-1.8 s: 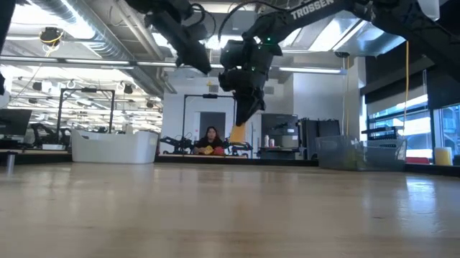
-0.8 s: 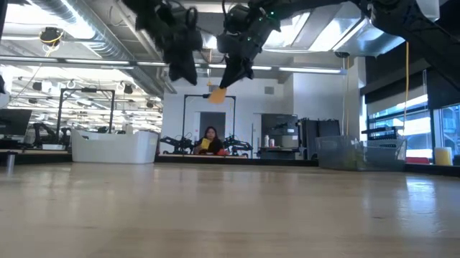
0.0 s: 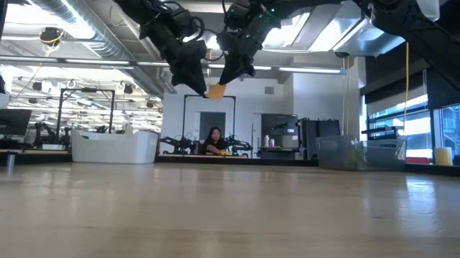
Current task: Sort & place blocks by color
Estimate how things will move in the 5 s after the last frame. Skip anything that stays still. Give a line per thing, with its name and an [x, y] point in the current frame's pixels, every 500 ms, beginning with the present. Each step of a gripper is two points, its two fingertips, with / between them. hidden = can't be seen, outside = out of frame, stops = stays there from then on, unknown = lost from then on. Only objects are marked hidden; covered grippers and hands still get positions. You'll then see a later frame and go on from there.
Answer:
orange triangular block: [216, 92] [222, 96] [222, 95] [221, 95] [222, 95] stops
robot's left gripper: [205, 92]/[207, 88] [212, 90]/[213, 89] [214, 85]/[214, 82] [196, 91]/[197, 89] [194, 94]/[195, 93] [199, 92]/[199, 91] [202, 90]/[203, 89] [197, 93]/[198, 92] [184, 97]/[185, 98] [183, 98]/[180, 99] [185, 97]/[177, 100]

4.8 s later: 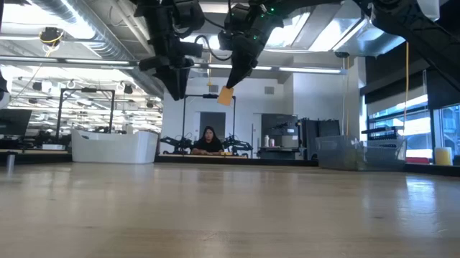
orange triangular block: [225, 96] [225, 96] [224, 94] [221, 94] [220, 94] [219, 94] [218, 93] [216, 92] stops
robot's left gripper: [184, 98]/[179, 99] [183, 96]/[175, 101] [196, 91]/[187, 97] [205, 84]/[200, 91] [212, 84]/[213, 79] [215, 80]/[218, 74] [213, 85]/[216, 81] [213, 83]/[216, 77] [215, 89]/[217, 84] [215, 90]/[217, 84] [214, 92]/[217, 89]
robot's right gripper: [229, 88]/[229, 88] [229, 87]/[229, 87] [227, 87]/[227, 87] [225, 86]/[225, 86] [224, 85]/[224, 85] [223, 85]/[223, 85] [222, 84]/[222, 84] [222, 84]/[222, 84] [221, 84]/[221, 84] [218, 82]/[218, 82] [218, 82]/[218, 82]

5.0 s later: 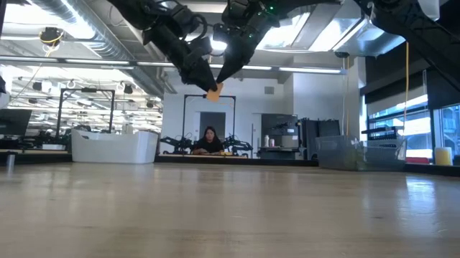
orange triangular block: [214, 92] [214, 92] [214, 111] [214, 135] [214, 159] stops
robot's left gripper: [214, 92]/[217, 89] [216, 91]/[219, 88] [214, 92]/[218, 90] [213, 93]/[217, 91] [213, 93]/[216, 92] [209, 99]/[206, 101] [212, 130]/[209, 131] [214, 127]/[212, 128] [213, 127]/[211, 127] [214, 125]/[212, 126] [216, 134]/[211, 135]
robot's right gripper: [218, 82]/[218, 82] [218, 82]/[218, 82] [218, 82]/[218, 82] [217, 81]/[217, 81] [218, 82]/[218, 82] [235, 92]/[235, 92] [249, 98]/[249, 98] [255, 95]/[255, 95] [244, 92]/[244, 92] [235, 88]/[235, 88] [234, 88]/[234, 88]

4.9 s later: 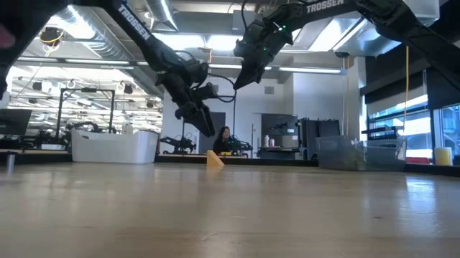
robot's left gripper: [215, 133]/[211, 135] [216, 135]/[212, 135] [215, 144]/[211, 144] [214, 146]/[210, 147] [217, 146]/[212, 148] [215, 146]/[211, 148] [215, 146]/[212, 148] [214, 146]/[212, 148] [213, 147]/[211, 148] [210, 148]/[209, 149] [205, 134]/[205, 134]
robot's right gripper: [234, 88]/[234, 88] [235, 88]/[235, 88] [234, 88]/[234, 88] [234, 87]/[234, 88] [234, 87]/[234, 87] [234, 87]/[234, 87] [234, 87]/[234, 87] [234, 87]/[234, 87] [234, 87]/[234, 87] [234, 87]/[234, 87] [226, 81]/[226, 81]

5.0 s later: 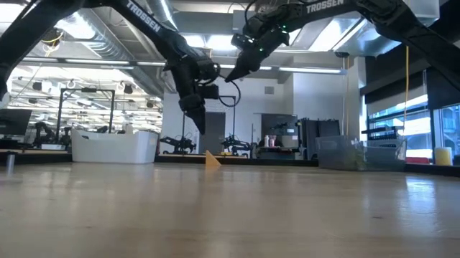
robot's left gripper: [205, 134]/[205, 134] [199, 104]/[199, 104] [190, 84]/[190, 84] [189, 84]/[189, 84] [185, 86]/[185, 86] stops
robot's right gripper: [226, 81]/[226, 81] [238, 106]/[238, 107] [233, 130]/[233, 130] [225, 130]/[226, 130] [210, 134]/[212, 136] [209, 141]/[212, 144] [223, 131]/[230, 138] [218, 141]/[224, 149] [209, 143]/[216, 152] [202, 140]/[207, 150] [203, 142]/[210, 150]

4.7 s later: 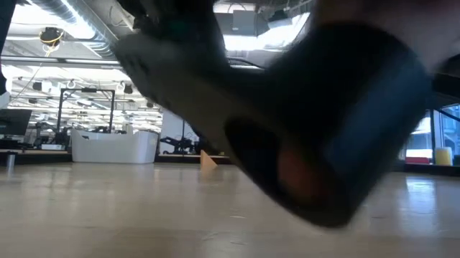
robot's left gripper: [186, 86]/[186, 86] [186, 87]/[186, 87] [186, 87]/[186, 87] [179, 90]/[179, 90] [190, 113]/[190, 113] [211, 118]/[211, 118] [203, 132]/[203, 132] [201, 132]/[201, 132] [195, 140]/[199, 140] [197, 148]/[200, 149] [196, 162]/[200, 162]
robot's right gripper: [200, 141]/[206, 150] [203, 143]/[210, 152] [192, 137]/[197, 148] [210, 117]/[214, 124] [233, 87]/[236, 92] [258, 50]/[259, 55] [267, 34]/[267, 40] stops

